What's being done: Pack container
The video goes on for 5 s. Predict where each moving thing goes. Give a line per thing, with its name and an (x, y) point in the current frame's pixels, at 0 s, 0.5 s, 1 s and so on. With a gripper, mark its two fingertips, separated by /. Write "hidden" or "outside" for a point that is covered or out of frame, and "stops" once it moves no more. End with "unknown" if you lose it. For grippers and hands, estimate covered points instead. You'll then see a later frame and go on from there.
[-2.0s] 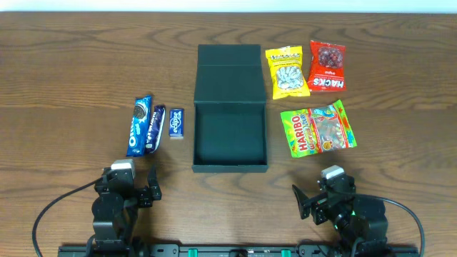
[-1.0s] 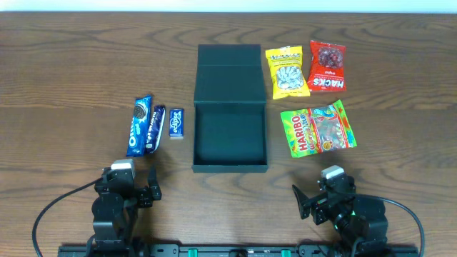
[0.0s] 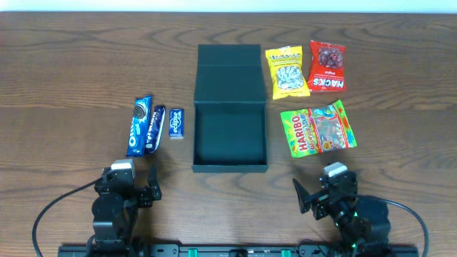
green Haribo candy bag: (318, 129) (318, 129) (318, 129) (318, 129) (318, 129) (319, 128) (297, 119) (270, 109) (242, 114) (228, 130) (225, 137)
right gripper: (293, 178)/(325, 173) (294, 168)/(319, 170) (294, 154)/(320, 158) (299, 129)/(331, 141) (300, 125)/(330, 132) (306, 124)/(326, 129) (291, 121)/(305, 121) (271, 116)/(280, 111) (245, 124)/(252, 116) (226, 136)/(234, 127) (226, 136)/(234, 125)

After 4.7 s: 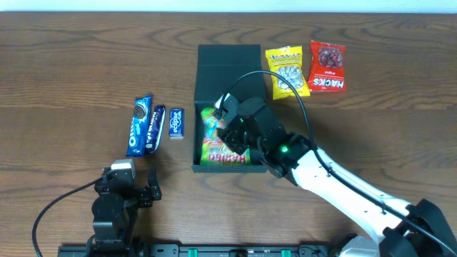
left gripper: (153, 166)/(109, 167) (153, 166)/(109, 167) (153, 166)/(109, 167) (159, 161)/(121, 165) (170, 151)/(143, 158) (159, 122)/(125, 128) (152, 98)/(118, 103) (158, 103)/(126, 106) (154, 106)/(129, 108) (149, 108)/(132, 109) (148, 110)/(133, 110)
right gripper: (221, 136)/(230, 126) (229, 137)/(236, 124) (232, 141)/(243, 126) (224, 155)/(244, 139) (224, 157)/(245, 143) (253, 131)/(280, 125) (267, 119)/(300, 117) (267, 120)/(300, 118) (269, 120)/(301, 117) (269, 119)/(301, 117) (284, 112)/(321, 112)

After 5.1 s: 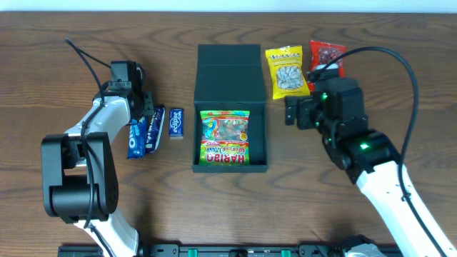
blue Oreo pack: (139, 128) (174, 126) (210, 125) (235, 126) (242, 130) (250, 134) (254, 136) stops
yellow Hacks candy bag: (287, 72) (287, 72) (287, 72) (287, 72) (287, 72) (287, 72) (287, 72) (287, 72) (287, 72) (286, 70) (268, 65)
left gripper: (148, 110)/(134, 110) (183, 109)/(168, 108) (218, 108)/(203, 106) (234, 105)/(216, 103) (222, 100)/(196, 99) (210, 95)/(176, 95) (197, 92)/(159, 94) (186, 94)/(150, 96) (185, 93)/(150, 96) (179, 91)/(142, 95) (155, 83)/(110, 90)
right gripper: (288, 111)/(326, 111) (299, 108)/(336, 111) (311, 106)/(347, 112) (315, 102)/(351, 110) (309, 95)/(344, 101) (302, 88)/(337, 93) (292, 75)/(325, 79) (278, 60)/(309, 61) (277, 70)/(302, 70) (278, 69)/(294, 69) (262, 67)/(277, 63)

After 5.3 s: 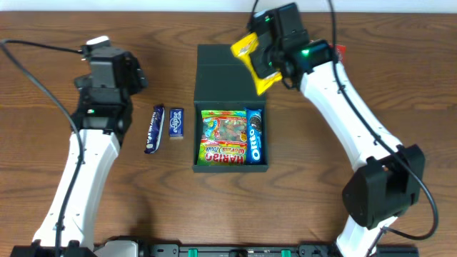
yellow Hacks candy bag: (258, 63) (242, 90) (227, 115) (223, 124) stops
red Hacks candy bag: (327, 66) (327, 66) (327, 66) (327, 66) (327, 66) (327, 65) (328, 63) (328, 61) (324, 57) (286, 38) (242, 88)
left gripper: (143, 79)/(93, 87) (129, 79)/(80, 90) (117, 80)/(69, 93) stops
right gripper: (254, 66)/(268, 60) (240, 91)/(250, 84) (227, 117)/(233, 107) (224, 119)/(229, 108) (232, 94)/(243, 79) (256, 80)/(270, 69) (287, 69)/(302, 65) (317, 59)/(334, 62) (315, 55)/(332, 57) (281, 43)/(295, 38) (239, 93)/(249, 83)

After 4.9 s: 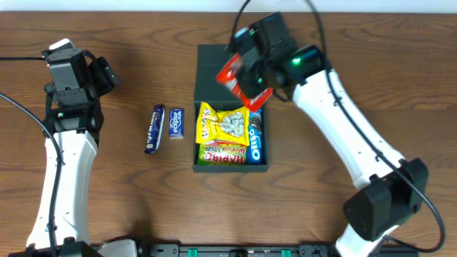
red Hacks candy bag: (244, 82) (229, 124) (225, 150) (225, 150) (225, 150) (224, 153) (224, 153) (224, 154) (224, 153) (224, 150) (224, 149)
right gripper: (241, 87)/(251, 77) (226, 126)/(234, 116) (221, 152)/(228, 141) (224, 146)/(231, 133) (224, 145)/(232, 132) (224, 148)/(230, 138) (221, 146)/(228, 136) (226, 151)/(232, 140) (225, 155)/(231, 144) (221, 153)/(227, 142) (218, 138)/(226, 127)

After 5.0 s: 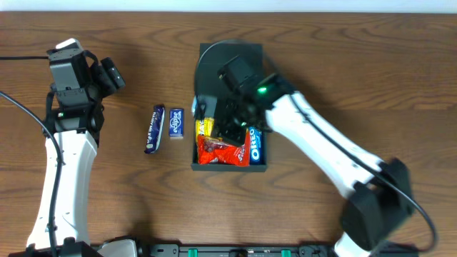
dark blue Dairy Milk bar: (155, 129) (155, 129) (155, 129) (155, 129) (155, 127) (156, 117) (191, 101) (237, 124) (256, 135) stops
left gripper: (120, 81)/(71, 94) (137, 102)/(97, 106) (161, 118)/(140, 117) (161, 120)/(144, 119) (161, 119)/(148, 119) (162, 109)/(149, 109) (199, 96)/(185, 94) (244, 119)/(231, 116) (250, 113)/(228, 107) (229, 100)/(199, 92) (206, 105)/(180, 101)
right gripper: (218, 138)/(226, 127) (239, 98)/(254, 91) (243, 94)/(258, 87) (242, 94)/(258, 87) (246, 92)/(262, 85) (263, 82)/(280, 72) (288, 71)/(306, 63) (313, 60)/(331, 55) (323, 56)/(341, 51) stops

